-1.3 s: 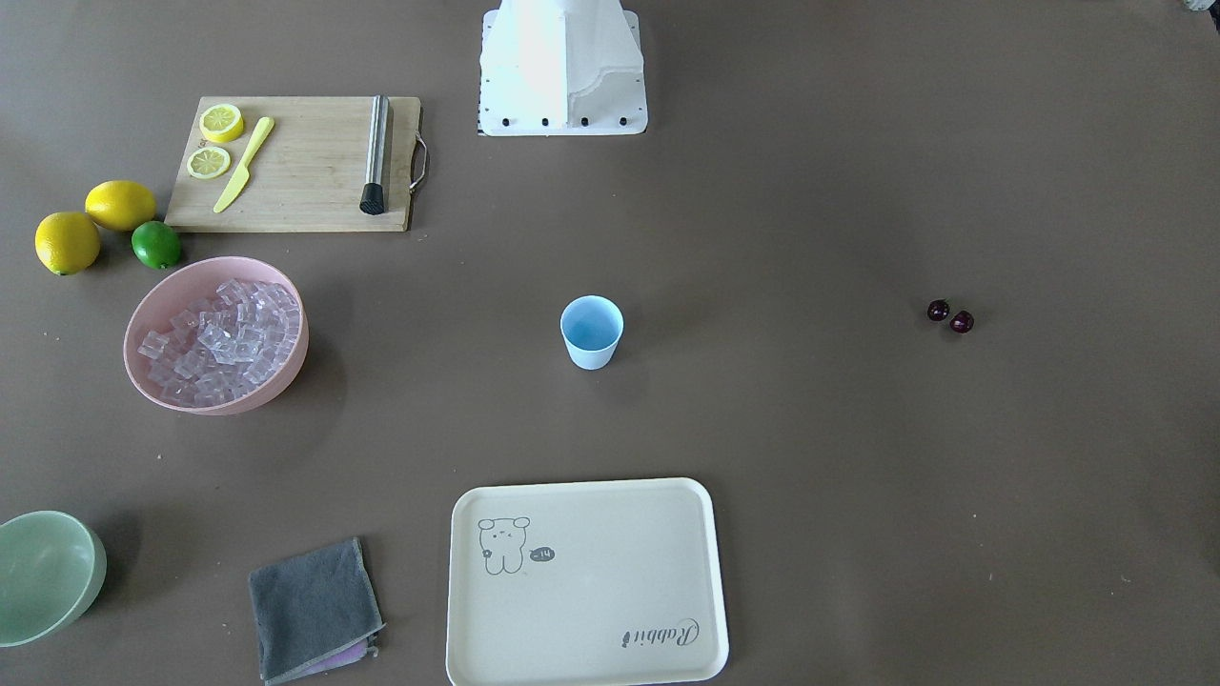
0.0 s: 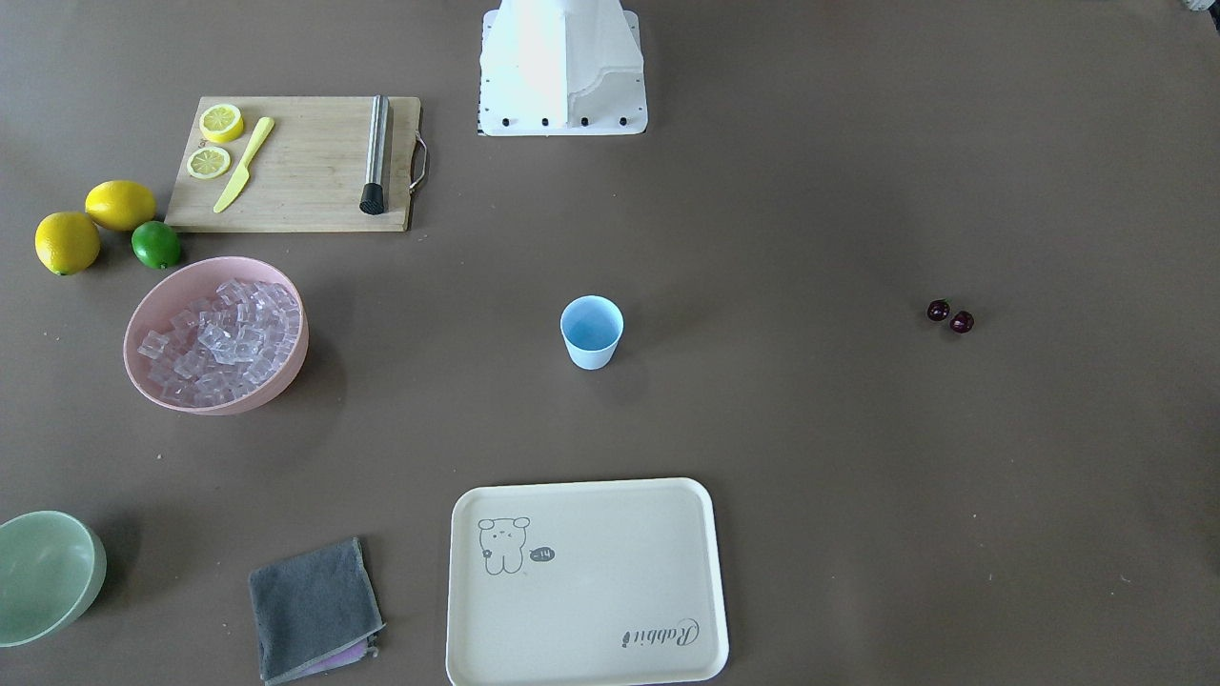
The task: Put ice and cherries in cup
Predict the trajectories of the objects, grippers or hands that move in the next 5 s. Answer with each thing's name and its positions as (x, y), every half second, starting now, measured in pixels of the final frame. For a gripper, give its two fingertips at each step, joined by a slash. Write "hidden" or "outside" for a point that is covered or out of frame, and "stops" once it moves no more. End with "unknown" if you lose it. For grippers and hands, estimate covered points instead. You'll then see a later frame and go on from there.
clear ice cube: (219, 330) (219, 330) (219, 330) (219, 330) (219, 330) (219, 330) (219, 330) (219, 330) (216, 330) (201, 332) (187, 334)
robot's right gripper: outside outside outside (167, 323)/(75, 359) (230, 308)/(152, 340) (245, 309)/(177, 336) (251, 317)/(188, 343) (253, 321)/(202, 343) (247, 322)/(199, 341) (238, 331)/(218, 340) (210, 333)/(187, 342)

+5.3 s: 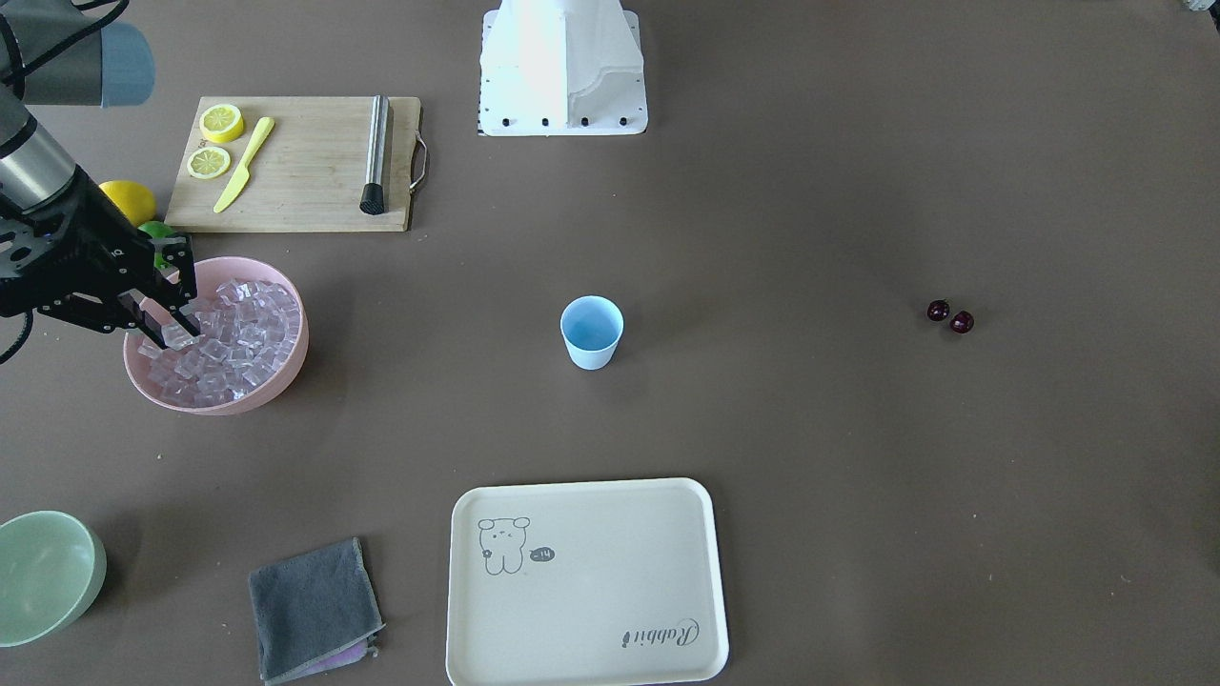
clear ice cube: (177, 335) (312, 321) (446, 308) (566, 297) (579, 311) (592, 330) (593, 341) stops
robot's right gripper: (200, 333)/(175, 343) (355, 332)/(330, 343) (514, 300)/(492, 311) (585, 302)/(565, 311) (602, 321)/(583, 330) (607, 327)/(582, 338) (618, 306)/(552, 338) (490, 307)/(411, 344) (315, 311)/(228, 343) (203, 329)/(113, 353) (229, 343)/(143, 364)

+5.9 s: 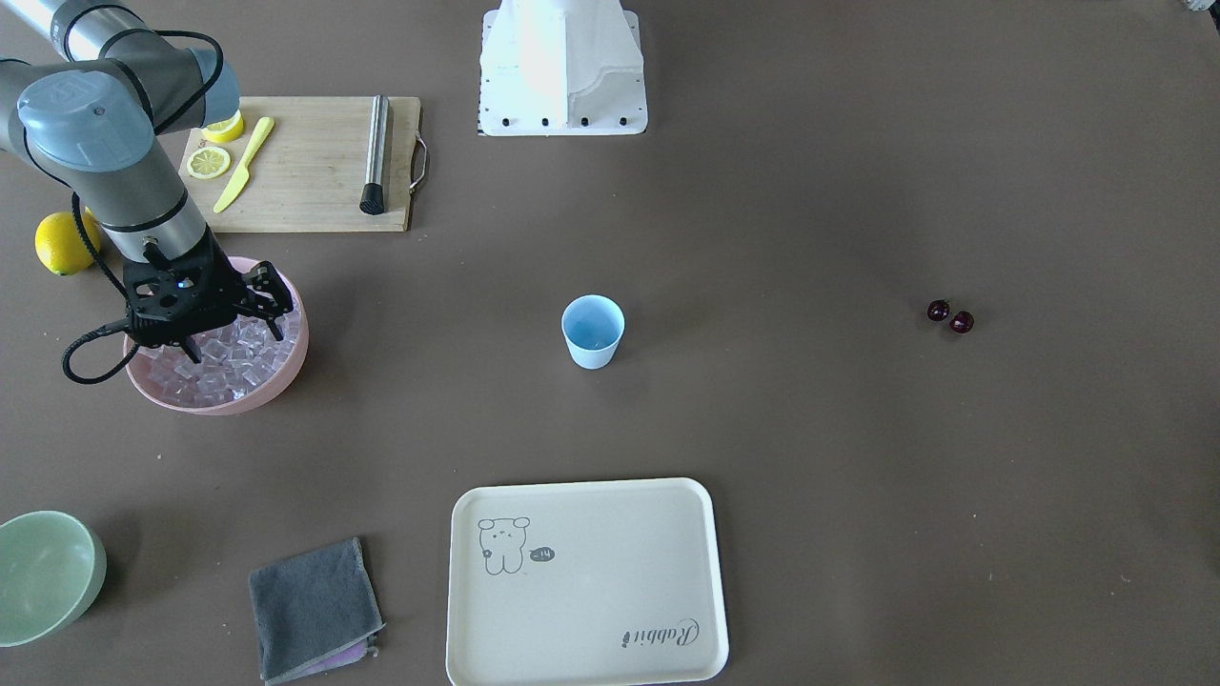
clear ice cube: (238, 353) (238, 353) (238, 353) (239, 353) (240, 353) (239, 354) (275, 347) (425, 315) (527, 300) (583, 301) (595, 312)
robot's right gripper: (278, 339)/(203, 360) (274, 343)/(202, 362) (268, 343)/(203, 361) (254, 348)/(232, 354) (245, 342)/(224, 348) (209, 340)/(187, 346) (283, 343)/(261, 350) (450, 309)/(429, 315) (561, 279)/(542, 285) (598, 289)/(579, 294) (612, 310)/(593, 315)

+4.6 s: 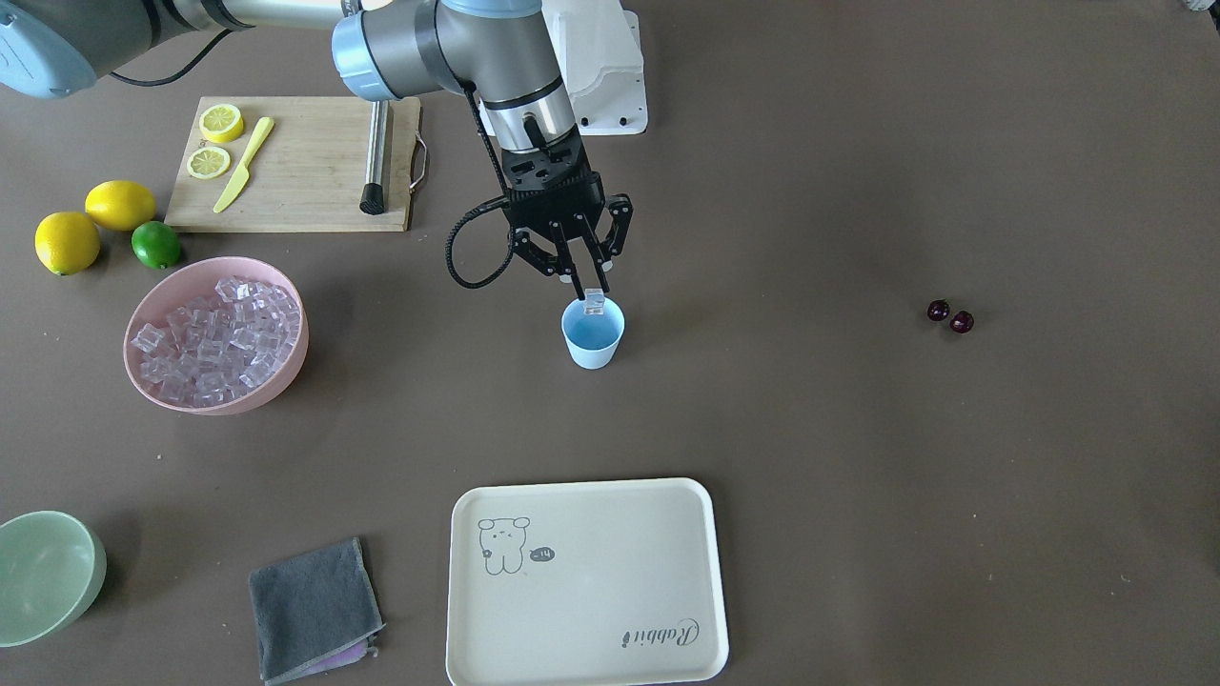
clear ice cube: (595, 301) (595, 314) (595, 329) (595, 339) stops
robot's right gripper: (604, 293)/(585, 299) (611, 312)/(592, 317) (610, 314)/(587, 320) (618, 280)/(551, 306) (461, 286)/(384, 318) (300, 288)/(219, 309) (258, 305)/(177, 316) (276, 323)/(201, 331) (281, 331)/(219, 337) (273, 337)/(219, 342) (264, 340)/(235, 342)

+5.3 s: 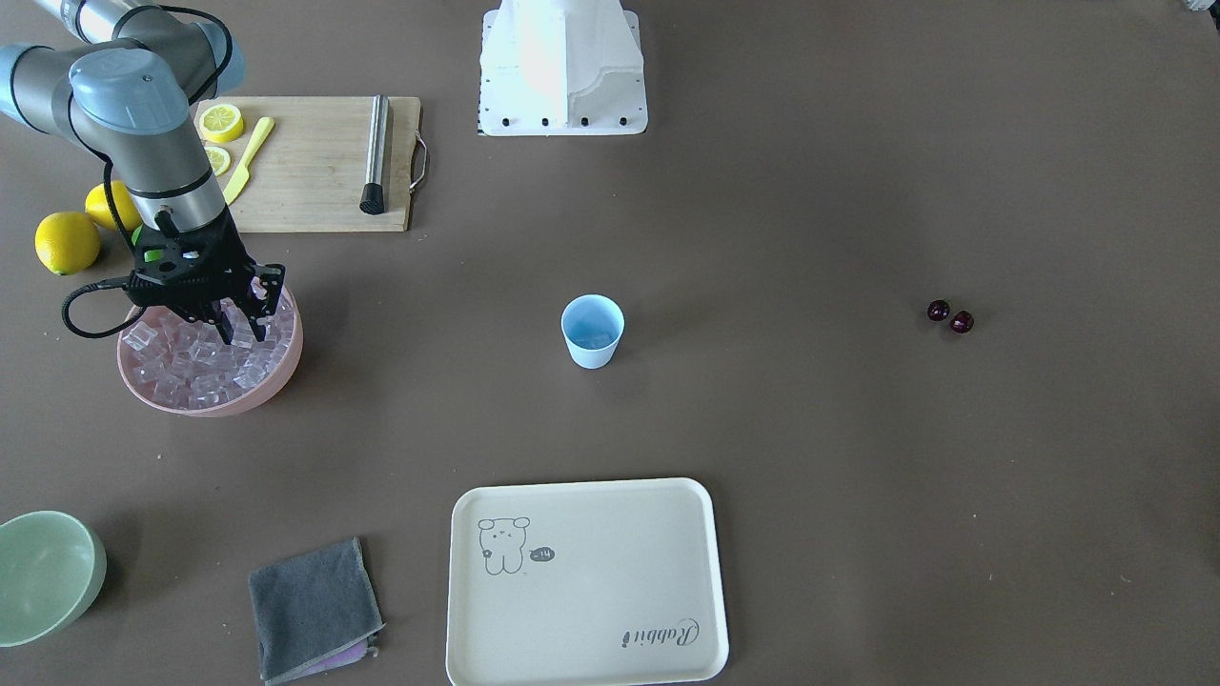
clear ice cube: (244, 337) (304, 334) (363, 331) (427, 328) (521, 329) (569, 324) (590, 321) (595, 332) stops
robot's left gripper: outside outside outside outside outside outside outside outside outside outside (1131, 329)/(1047, 317)
robot's right gripper: (261, 340)/(234, 343) (243, 341)/(215, 343) (314, 342)/(284, 349) (449, 328)/(420, 339) (543, 327)/(516, 338) (593, 335)/(568, 345) (605, 318)/(582, 329) (619, 306)/(566, 329) (575, 317)/(503, 352) (333, 378)/(242, 421) (99, 386)/outside

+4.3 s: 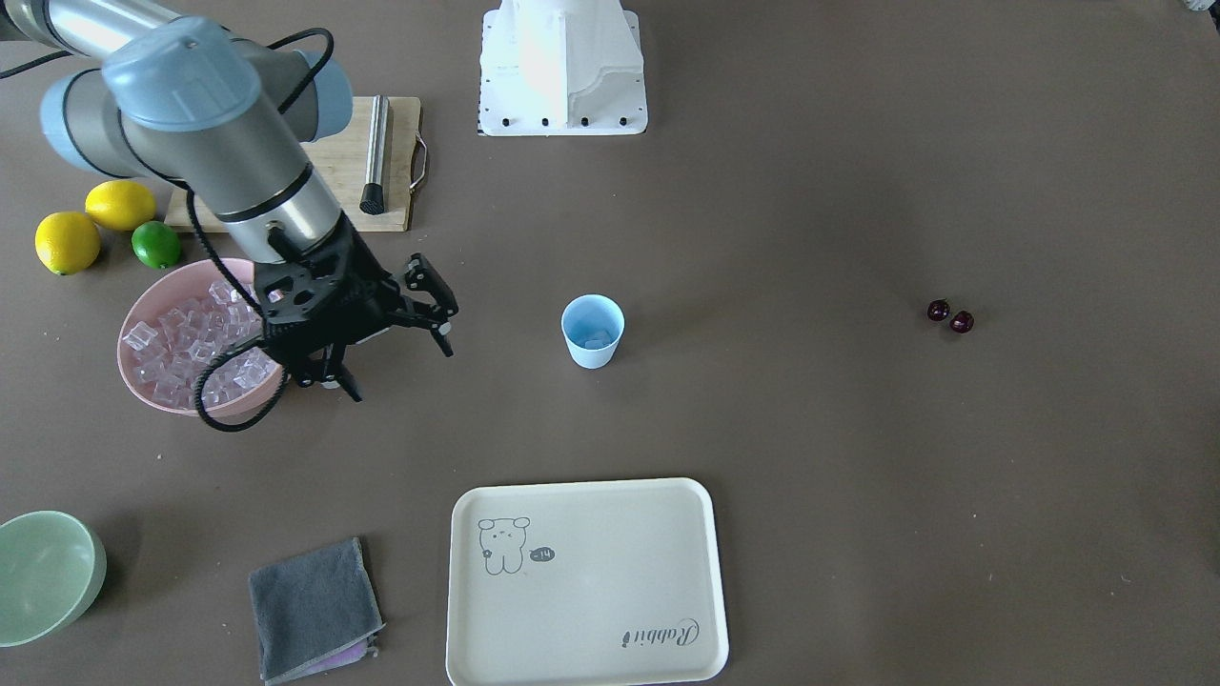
robot's left gripper: outside (1198, 321)/(1111, 314) (1052, 333)/(974, 318) (1050, 358)/(977, 334) (1051, 360)/(983, 337) (1030, 361)/(973, 336) (1001, 344)/(946, 319) (981, 336)/(933, 313) (974, 331)/(928, 308) (966, 329)/(925, 307) (957, 325)/(930, 311)
robot's right gripper: (448, 355)/(366, 396) (149, 386)/(44, 430) (68, 387)/outside (57, 392)/outside (53, 398)/outside (54, 401)/outside (48, 403)/outside (37, 407)/outside (28, 401)/outside stops

